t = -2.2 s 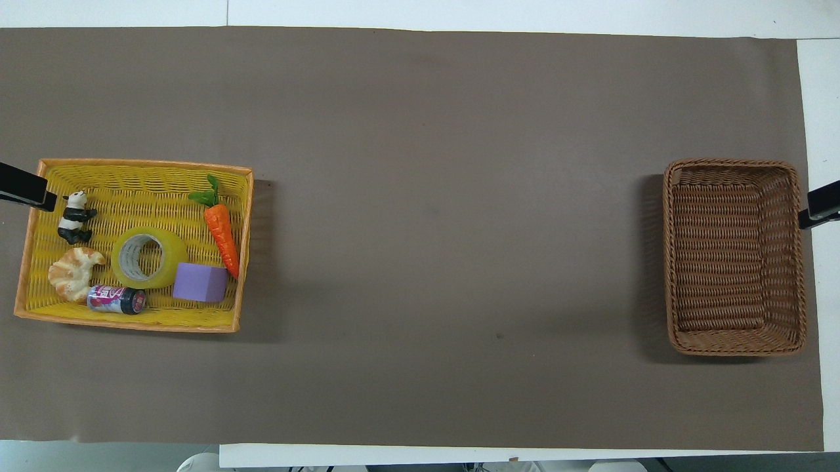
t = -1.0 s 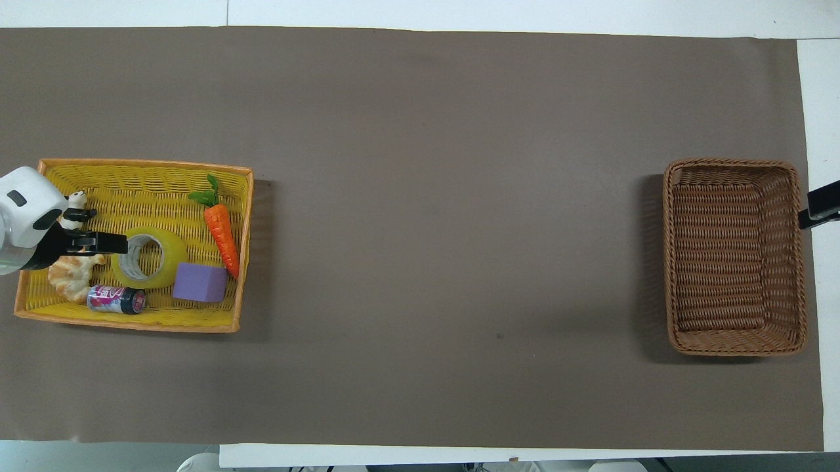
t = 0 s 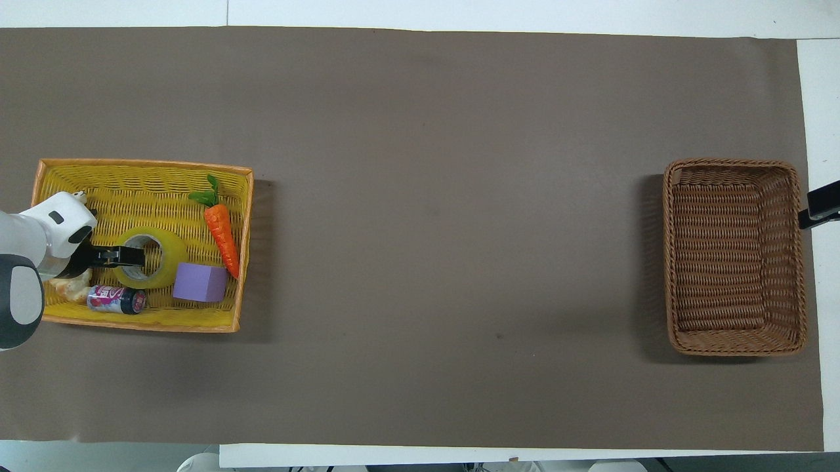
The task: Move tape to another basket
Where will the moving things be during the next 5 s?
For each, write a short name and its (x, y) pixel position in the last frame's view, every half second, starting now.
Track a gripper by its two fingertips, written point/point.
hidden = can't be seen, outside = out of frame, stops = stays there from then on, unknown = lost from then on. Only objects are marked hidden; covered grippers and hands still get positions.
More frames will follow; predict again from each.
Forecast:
yellow tape roll: (148, 257) (148, 257) (148, 257) (136, 240) (207, 202) (309, 195) (331, 200) stops
robot's left gripper: (136, 259)/(87, 261) (139, 259)/(95, 258) (134, 259)/(118, 259) (122, 251)/(111, 250) (179, 196)/(168, 197) (302, 200)/(289, 201) (313, 205)/(301, 206) stops
robot's right gripper: outside/(805, 221) outside/(805, 221) outside/(805, 221) outside/(805, 221) outside/(805, 221) outside/(805, 221) (788, 208)/(738, 216) (600, 189)/(578, 182) (459, 201)/(435, 189) (409, 214)/(386, 196) (386, 224)/(362, 205)

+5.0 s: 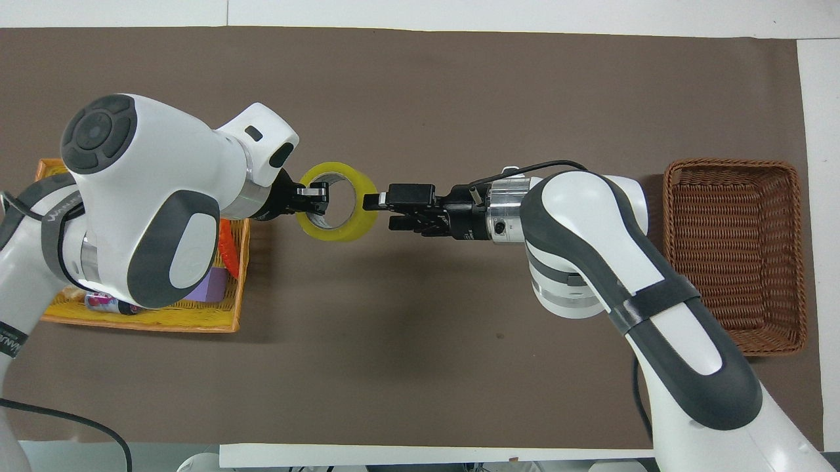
yellow tape roll: (337, 202) (337, 202) (337, 202) (337, 202) (337, 202) (336, 201) (344, 194) (414, 179) (596, 202) (767, 243) (731, 245)
robot's left gripper: (318, 206)/(306, 207) (318, 206)/(306, 207) (318, 206)/(306, 207) (318, 206)/(306, 207) (318, 206)/(306, 207) (318, 206)/(305, 207) (325, 183)/(280, 189) (194, 144)/(133, 160) (56, 153)/outside (32, 158)/outside (29, 158)/outside
robot's right gripper: (387, 223)/(363, 204) (375, 227)/(348, 211) (375, 216)/(349, 201) (372, 212)/(347, 197) (366, 209)/(347, 198) (364, 208)/(347, 199) (365, 209)/(348, 200) (427, 184)/(415, 174) (616, 202)/(613, 195) (801, 253)/(803, 250) (749, 248)/(750, 247)

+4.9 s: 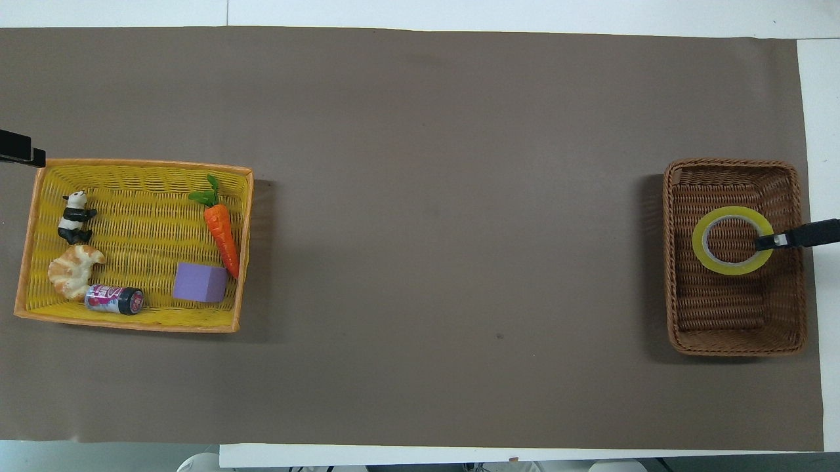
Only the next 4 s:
yellow tape roll: (734, 240) (722, 260) (719, 263) (723, 261) stops
robot's left gripper: (34, 157)/outside (37, 162)/outside (18, 165)/outside (13, 172)/outside stops
robot's right gripper: (757, 246)/(758, 245) (744, 263)/(744, 264) (743, 267)/(741, 269) (747, 264)/(742, 268) (776, 236)/(760, 248) (794, 210)/(762, 229) (807, 211)/(747, 221) outside/(794, 215) outside/(792, 213)

